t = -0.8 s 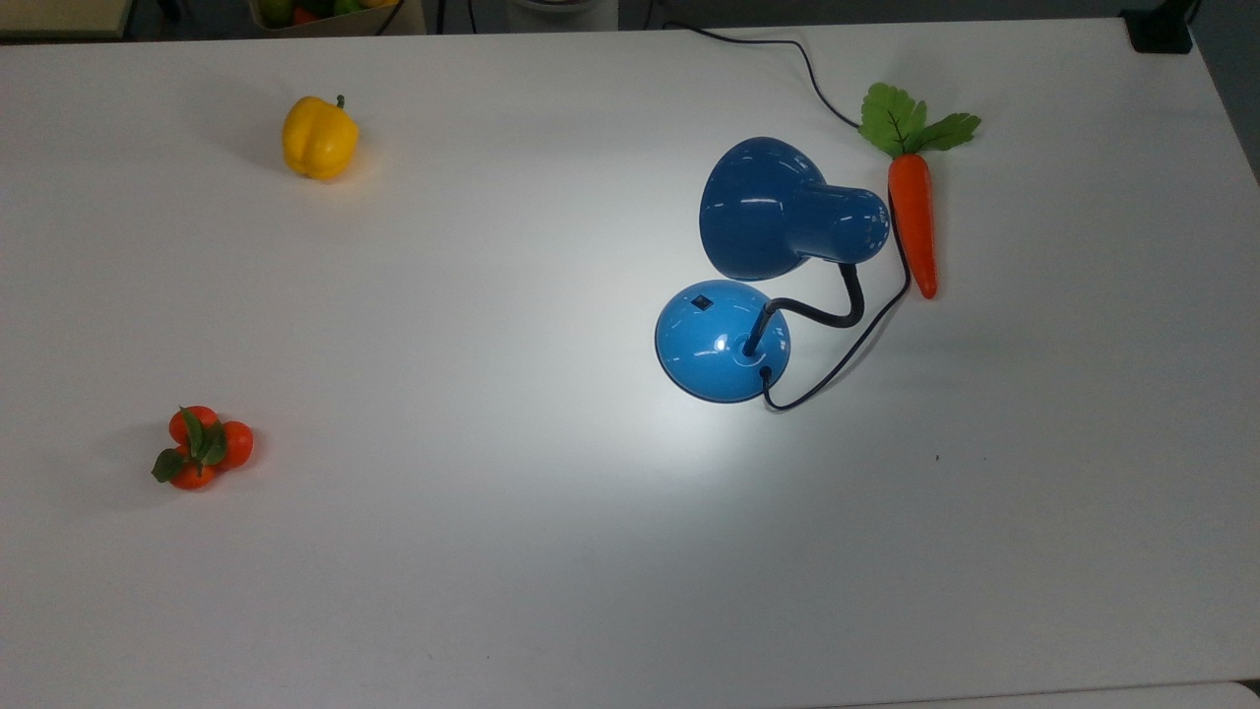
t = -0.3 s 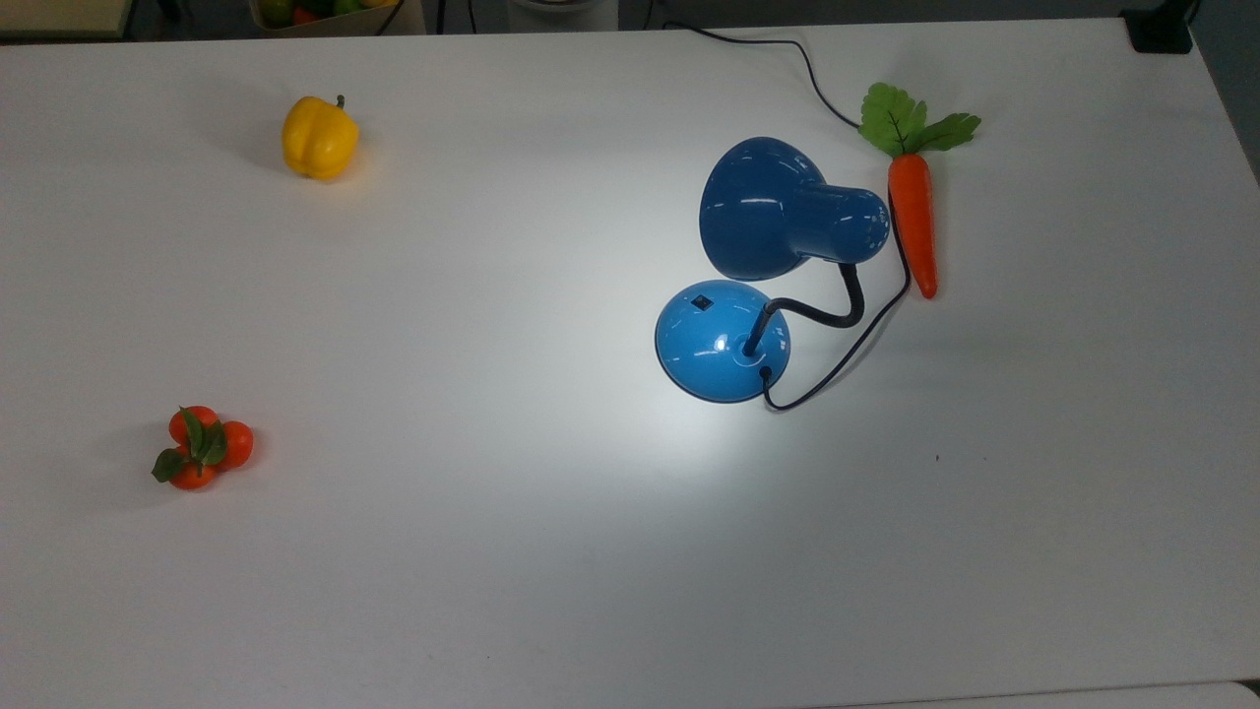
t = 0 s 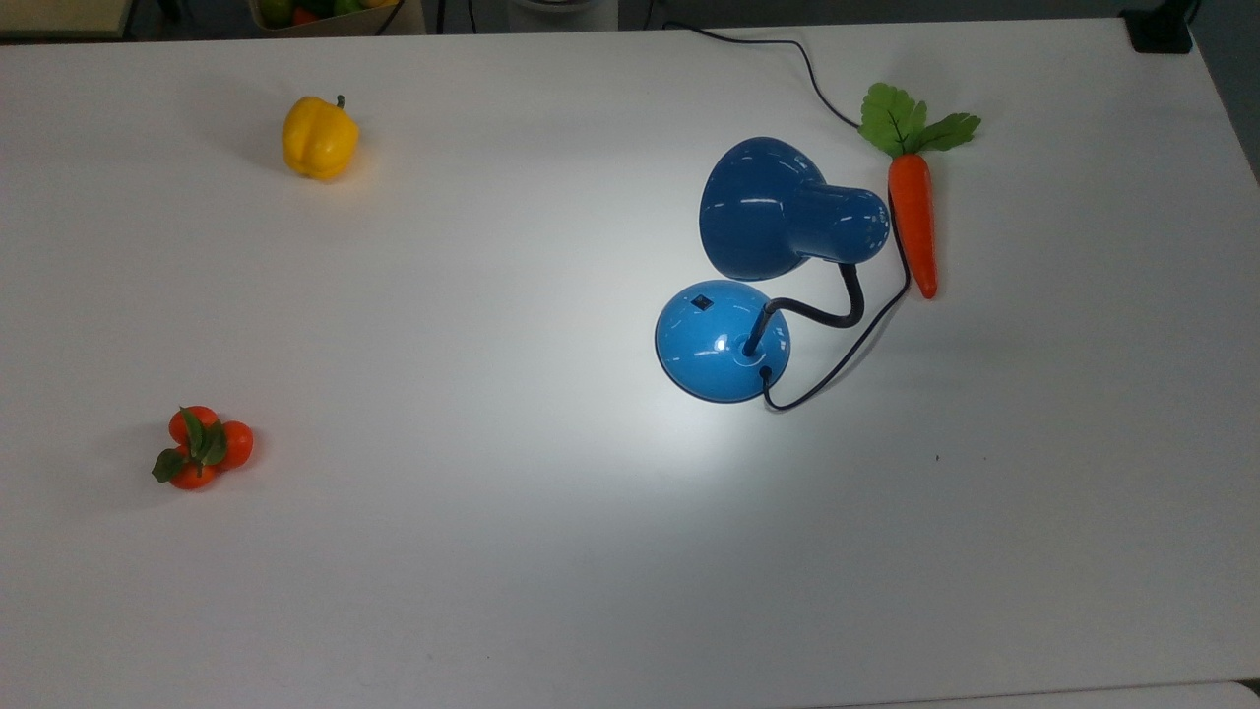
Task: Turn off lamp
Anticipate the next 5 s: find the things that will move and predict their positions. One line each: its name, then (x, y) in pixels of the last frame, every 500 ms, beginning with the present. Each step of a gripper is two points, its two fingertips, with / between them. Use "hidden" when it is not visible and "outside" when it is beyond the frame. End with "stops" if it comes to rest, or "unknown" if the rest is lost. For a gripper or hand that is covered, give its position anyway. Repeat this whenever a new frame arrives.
robot gripper: outside outside outside outside outside (589, 175)/(599, 173) (622, 227)/(632, 225) (654, 268)/(663, 266) (673, 293)/(681, 291) (689, 299)/(697, 297) (691, 301)/(699, 299)

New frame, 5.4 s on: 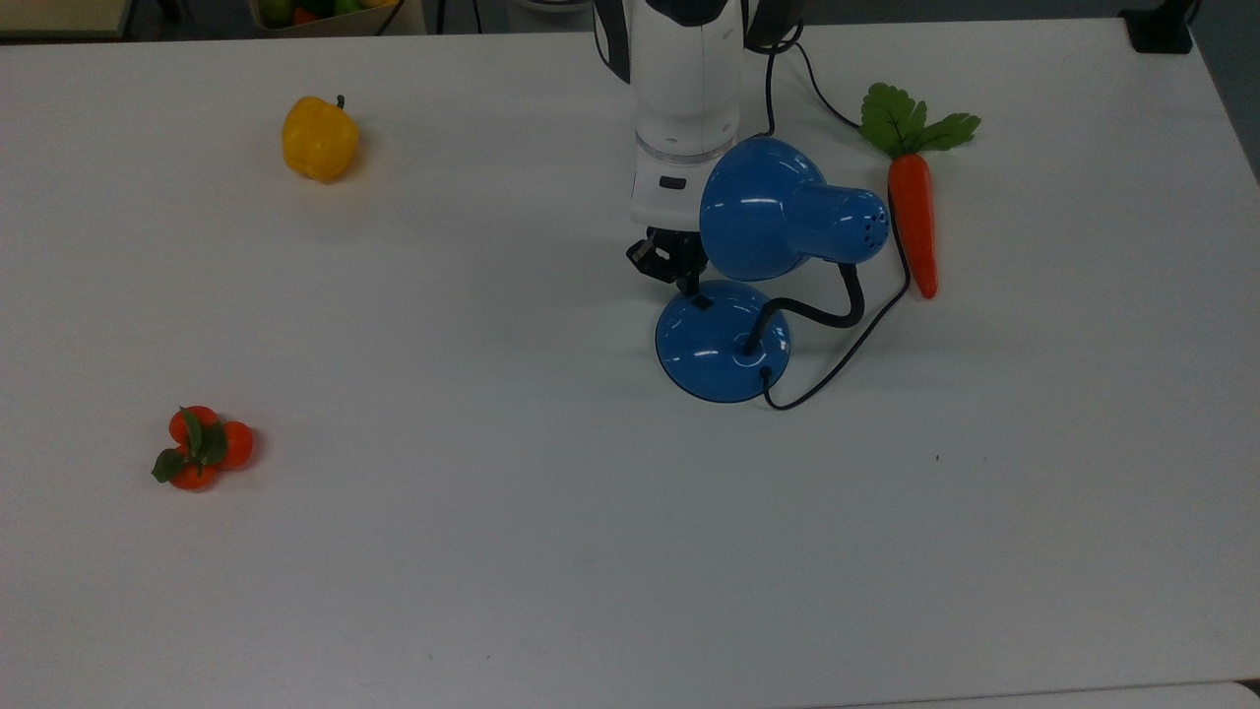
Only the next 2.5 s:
robot gripper: (687, 295)/(695, 293) (654, 246)/(664, 244) (554, 180)/(562, 178) (430, 52)/(440, 52) (412, 28)/(422, 28) outside

